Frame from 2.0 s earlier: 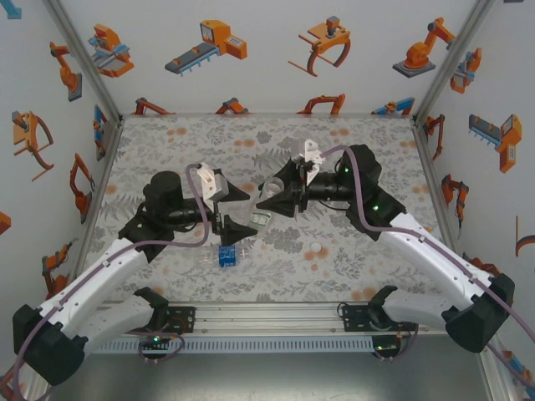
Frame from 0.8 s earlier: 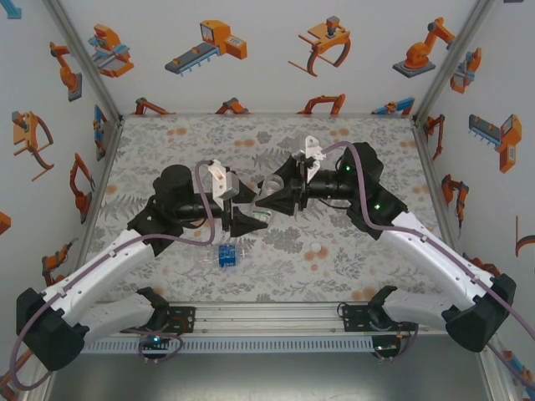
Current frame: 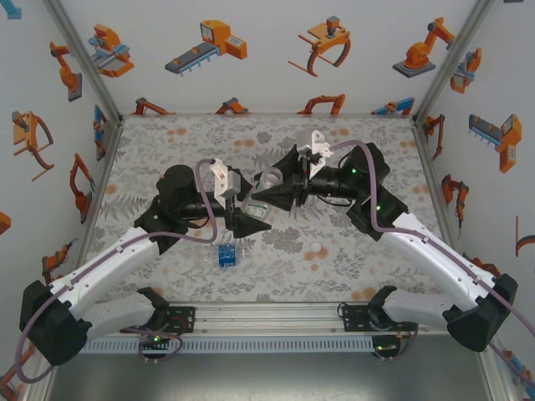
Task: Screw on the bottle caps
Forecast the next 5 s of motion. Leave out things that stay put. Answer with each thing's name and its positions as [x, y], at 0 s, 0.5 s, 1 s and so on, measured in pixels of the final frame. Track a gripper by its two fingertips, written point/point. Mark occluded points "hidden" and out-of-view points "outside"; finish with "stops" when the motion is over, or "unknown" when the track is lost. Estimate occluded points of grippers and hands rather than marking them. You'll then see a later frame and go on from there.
clear bottle with green and white label: [261, 199] [257, 192] [252, 184] [249, 179] [247, 183] [246, 186] stops
robot's left gripper: [269, 194]/[270, 217] [270, 196]/[270, 217] [267, 194]/[270, 214] [245, 183]/[252, 199] [238, 193]/[245, 210] stops
robot's right gripper: [256, 183]/[257, 166] [256, 183]/[258, 167] [270, 178]/[281, 151] [291, 170]/[309, 157] [312, 196]/[327, 195] [319, 193]/[335, 195] [316, 191]/[330, 193] [317, 189]/[329, 191] [305, 193]/[316, 194] [274, 214]/[285, 213] [273, 217]/[287, 215]

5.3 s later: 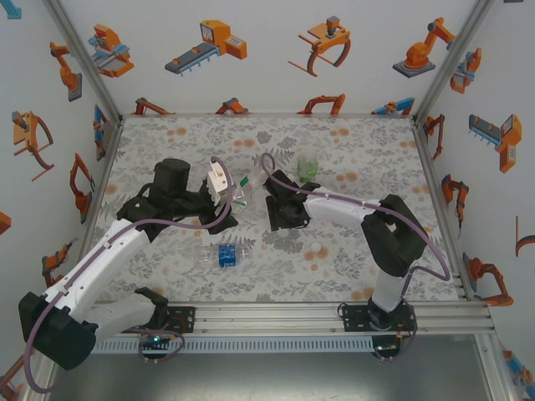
robot's right gripper: [273, 215]/[287, 213] [273, 217]/[287, 215] [273, 217]/[286, 215] [273, 219]/[286, 218] [275, 220]/[281, 220] [282, 220]/[288, 223] [286, 219]/[300, 220] [281, 218]/[296, 218] [279, 222]/[292, 221] stops

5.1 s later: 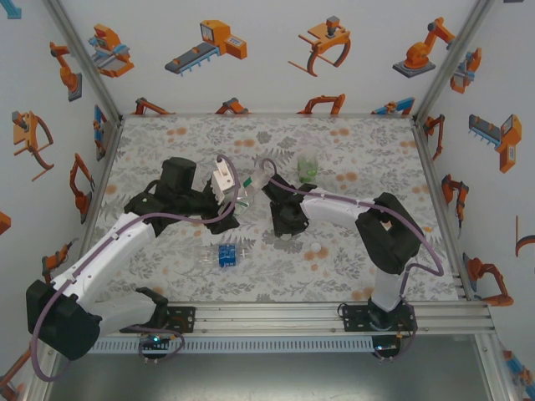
clear bottle with green and white label: [248, 187] [249, 189] [250, 198] [252, 212] [255, 225] stops
white bottle cap: [287, 236] [294, 225] [293, 222] [287, 222] [281, 222] [279, 224] [278, 226] [274, 226] [273, 226] [273, 223] [275, 221]
robot's left gripper: [238, 198]/[245, 214] [238, 198]/[245, 214] [242, 206]/[247, 224] [243, 218]/[244, 239] [245, 221]/[244, 243] [245, 223]/[244, 244] [244, 224]/[244, 245] [244, 225]/[243, 246] [242, 225]/[242, 246] [238, 224]/[239, 245] [243, 224]/[243, 245]
robot's right gripper: [278, 222]/[289, 221] [282, 211]/[294, 209] [283, 201]/[292, 193] [284, 217]/[287, 201] [274, 227]/[274, 210] [268, 229]/[267, 212] [268, 232]/[266, 215] [264, 233]/[263, 216] [260, 225]/[262, 210] [271, 203]/[279, 207] [278, 194]/[292, 202]

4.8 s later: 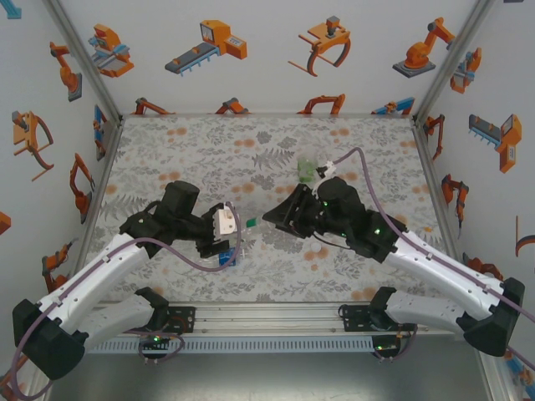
clear bottle with green and white label: [253, 228] [257, 227] [257, 229] [257, 230] [257, 230] [257, 230] [257, 227] [258, 226] [259, 222] [257, 218] [267, 200]
white bottle cap: [273, 221] [278, 221] [278, 224] [278, 226] [278, 226] [277, 225] [278, 220] [281, 220] [281, 213] hidden hidden
robot's left gripper: [238, 225]/[239, 245] [245, 224]/[245, 244] [246, 226]/[246, 247] [247, 227]/[246, 248] [247, 227]/[246, 248] [245, 227]/[244, 247] [245, 225]/[245, 245] [245, 223]/[246, 243] [245, 219]/[247, 238] [243, 215]/[245, 234] [234, 194]/[245, 226]
robot's right gripper: [274, 201]/[282, 208] [282, 186]/[299, 183] [270, 229]/[274, 202] [266, 231]/[267, 209] [266, 230]/[267, 212] [267, 215]/[273, 204] [280, 198]/[288, 203] [281, 187]/[293, 195] [268, 192]/[279, 199] [264, 192]/[272, 199] [274, 185]/[285, 189]

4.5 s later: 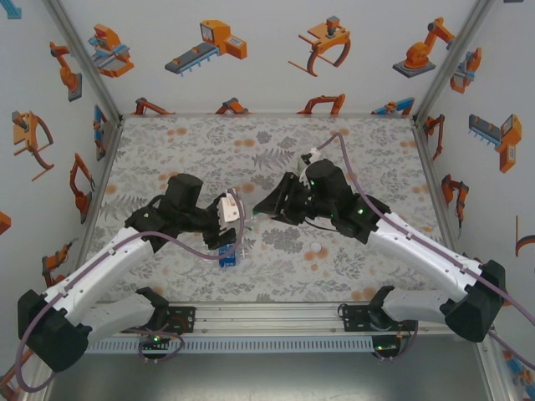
clear bottle with green and white label: [257, 218] [267, 200] [276, 183] [282, 171] [284, 169] stops
robot's left gripper: [243, 215]/[246, 234] [234, 195]/[245, 226] [209, 175]/[232, 196] [203, 174]/[229, 192] [204, 175]/[229, 193] [203, 174]/[228, 192] [191, 168]/[218, 184] [178, 164]/[207, 176] [173, 162]/[202, 171] [177, 162]/[205, 171] [179, 162]/[206, 172]
robot's right gripper: [264, 192]/[273, 199] [274, 186]/[285, 190] [279, 153]/[291, 154] [281, 138]/[293, 138] [281, 141]/[296, 140] [279, 133]/[297, 132] [277, 137]/[294, 135] [243, 204]/[253, 191] [223, 259]/[224, 236] [219, 263]/[220, 242] [222, 261]/[223, 244]

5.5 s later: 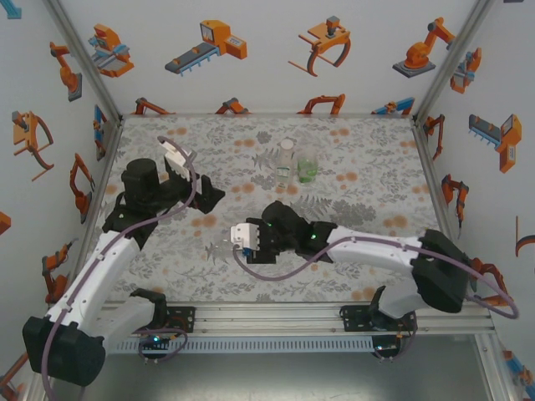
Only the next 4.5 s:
clear bottle with blue label: [246, 244] [271, 235] [270, 234] [266, 233] [265, 232] [256, 220] [246, 199] [246, 181] [260, 182] [263, 176]
robot's left gripper: [200, 165]/[224, 181] [246, 181]/[252, 208] [261, 207]/[264, 234] [268, 216]/[270, 240] [272, 224]/[273, 239] [260, 214]/[263, 228] [240, 190]/[245, 204] [247, 178]/[249, 191] [268, 176]/[266, 191] [271, 171]/[270, 187]
robot's right gripper: [243, 253]/[243, 233] [273, 248]/[269, 227] [271, 246]/[262, 230] [266, 244]/[257, 230] [269, 243]/[259, 230] [269, 238]/[262, 218] [291, 195]/[313, 172] [277, 189]/[297, 177] [262, 162]/[276, 145] [263, 158]/[272, 142]

